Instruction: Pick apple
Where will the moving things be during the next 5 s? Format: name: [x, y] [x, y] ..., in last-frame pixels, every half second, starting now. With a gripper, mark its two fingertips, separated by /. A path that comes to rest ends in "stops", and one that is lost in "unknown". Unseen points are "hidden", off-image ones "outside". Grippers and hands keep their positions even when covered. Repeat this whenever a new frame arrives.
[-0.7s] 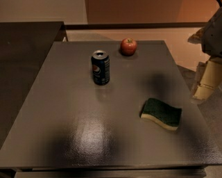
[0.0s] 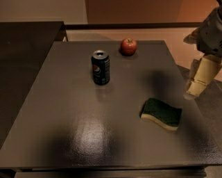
red apple: [128, 47] [128, 47] [128, 47] [128, 47] [128, 47] [129, 46] [129, 45] [129, 43] [130, 38] [131, 32] [131, 25]
robot gripper: [188, 97]/[185, 40] [170, 84]/[172, 38] [155, 75]/[159, 39] [142, 69]/[146, 42] [128, 63]/[134, 44] [127, 59]/[131, 44] [125, 55]/[129, 44] [125, 52]/[128, 42] [126, 47]/[129, 37] [128, 40]/[131, 31] [128, 35]/[131, 24]

